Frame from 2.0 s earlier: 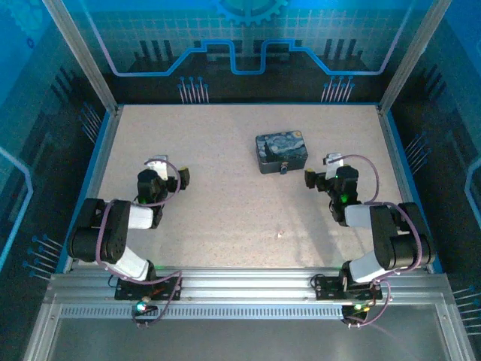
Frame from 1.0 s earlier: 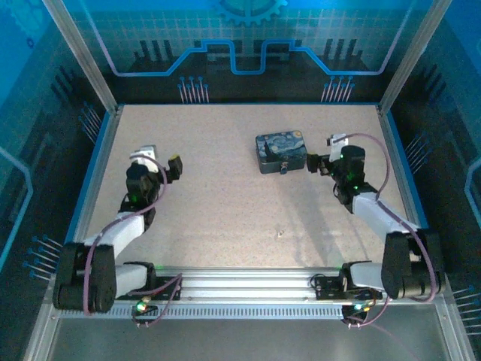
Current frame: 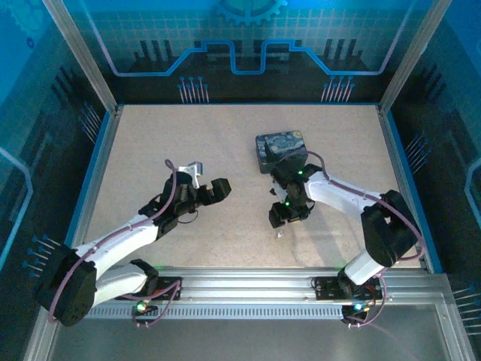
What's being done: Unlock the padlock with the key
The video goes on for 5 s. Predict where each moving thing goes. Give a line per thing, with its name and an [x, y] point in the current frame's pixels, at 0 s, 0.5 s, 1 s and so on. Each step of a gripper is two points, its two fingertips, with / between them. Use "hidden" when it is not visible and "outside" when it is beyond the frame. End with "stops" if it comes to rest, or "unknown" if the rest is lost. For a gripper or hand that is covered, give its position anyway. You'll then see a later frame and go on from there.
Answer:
small metal key: [280, 235] [280, 235] [280, 235] [280, 236] [274, 222] [271, 186] [275, 183] [274, 184] [274, 184] [261, 176] [250, 173]
robot's left gripper: [209, 189]/[229, 184] [213, 186]/[232, 181] [213, 186]/[232, 181] [212, 187]/[231, 182] [212, 181]/[231, 175] [234, 173]/[248, 168] [259, 180]/[271, 178] [267, 180]/[273, 180] [270, 182]/[271, 182] [256, 172]/[256, 172] [248, 171]/[248, 171]
robot's right gripper: [277, 226]/[290, 222] [277, 231]/[287, 229] [277, 232]/[284, 231] [282, 232]/[283, 232] [276, 219]/[276, 219] [275, 185]/[275, 185] [278, 182]/[278, 182] [277, 183]/[277, 183] [278, 183]/[278, 183] [275, 178]/[280, 185] [264, 188]/[271, 178]

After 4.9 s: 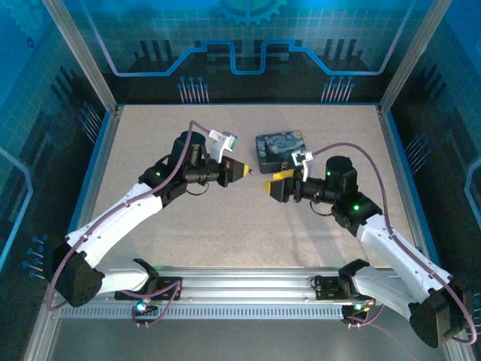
small metal key: [250, 171] [253, 184] [253, 184] [253, 184] [253, 184] [253, 185] [264, 185] [303, 181] [322, 185] stops
robot's left gripper: [247, 168]/[247, 168] [251, 179]/[252, 179] [252, 181]/[252, 181] [252, 181]/[252, 181] [252, 180]/[252, 181] [252, 181]/[252, 181] [241, 163]/[251, 172] [251, 161]/[268, 165] [288, 150]/[305, 155] [290, 153]/[307, 159] [291, 157]/[307, 165]
robot's right gripper: [265, 184]/[274, 177] [259, 193]/[263, 181] [255, 190]/[256, 184] [254, 185]/[254, 182] [254, 188]/[255, 184] [255, 186]/[255, 186] [260, 187]/[260, 187] [305, 181]/[305, 181] [326, 191]/[326, 191] stops

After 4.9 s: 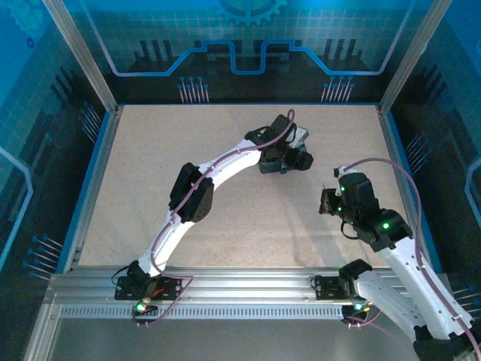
small metal key: [324, 188] [322, 188] [317, 189] [301, 190] [283, 184] [277, 180] stops
blue Starry Night tin box: [281, 152] [277, 162] [273, 171] [271, 176] stops
small blue padlock: [283, 169] [270, 178] [260, 186] hidden [258, 191] [258, 191] hidden hidden hidden hidden hidden
robot's left gripper: [291, 156]/[308, 164] [284, 164]/[300, 174] [269, 179]/[285, 188] [264, 184]/[281, 193] [237, 187]/[255, 195] [243, 189]/[258, 198] [251, 186]/[265, 192] [252, 188]/[264, 193] [256, 189]/[265, 192] [259, 192]/[267, 194] [260, 192]/[265, 193]
robot's right gripper: [326, 193]/[326, 193] [325, 193]/[325, 193] [321, 194]/[321, 194] [301, 196]/[301, 196] [282, 187]/[282, 187] [276, 180]/[276, 180] stops

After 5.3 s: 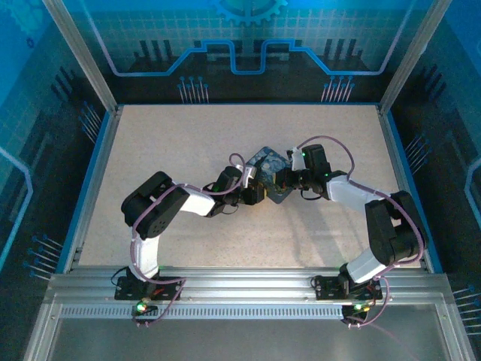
small metal key: [274, 177] [274, 182] [274, 188] [276, 191] [275, 199] [267, 205] [265, 202] [265, 200] stops
blue Starry Night tin box: [272, 174] [269, 175] [266, 175] [261, 175] stops
robot's right gripper: [275, 179]/[275, 179] [279, 177]/[279, 177] [277, 196]/[277, 196] [277, 188]/[277, 188] [275, 208]/[275, 208] [268, 209]/[268, 209] [268, 205]/[268, 205] [268, 203]/[268, 203] stops

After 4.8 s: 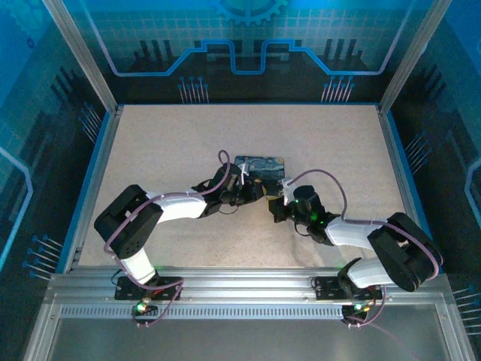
small blue padlock: [262, 188] [262, 188] [262, 187] [262, 187] [262, 188] [263, 193] [262, 198] stops
robot's left gripper: [260, 193]/[263, 193] [260, 193]/[263, 192] [260, 193]/[263, 191] [260, 192]/[263, 191] [260, 196]/[263, 195] [258, 201]/[267, 196] [247, 202]/[257, 196] [251, 205]/[257, 198] [252, 203]/[258, 197] [255, 205]/[260, 199] [258, 203]/[262, 197]

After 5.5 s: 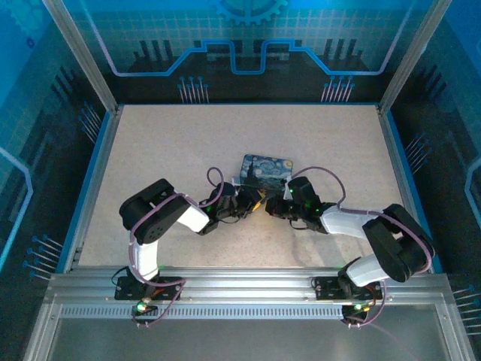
robot's right gripper: [266, 206]/[266, 206] [271, 200]/[277, 201] [283, 188]/[300, 176] [277, 214]/[286, 190] [274, 217]/[275, 201] [270, 213]/[271, 201] [267, 210]/[268, 201] [265, 205]/[266, 200] [267, 201]/[267, 201] stops

